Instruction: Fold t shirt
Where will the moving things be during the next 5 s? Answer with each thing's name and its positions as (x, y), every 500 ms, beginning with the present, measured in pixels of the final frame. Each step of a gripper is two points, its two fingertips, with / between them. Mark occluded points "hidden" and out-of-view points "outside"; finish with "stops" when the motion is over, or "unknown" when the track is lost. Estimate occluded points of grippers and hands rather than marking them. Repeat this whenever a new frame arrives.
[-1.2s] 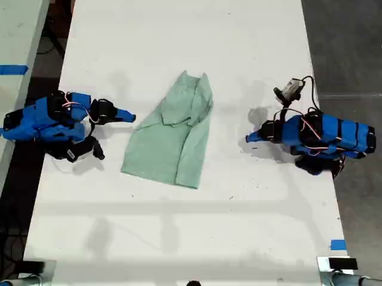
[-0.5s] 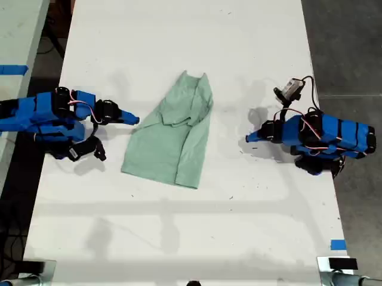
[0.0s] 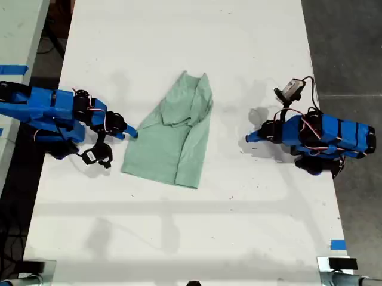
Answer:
green t-shirt: (173, 137) (175, 136) (177, 135) (182, 134) stops
robot's left gripper: (130, 137)/(137, 136) (134, 143)/(136, 143) (152, 137)/(152, 138) (183, 149)/(190, 149) (160, 119)/(160, 119) (135, 124)/(135, 124) stops

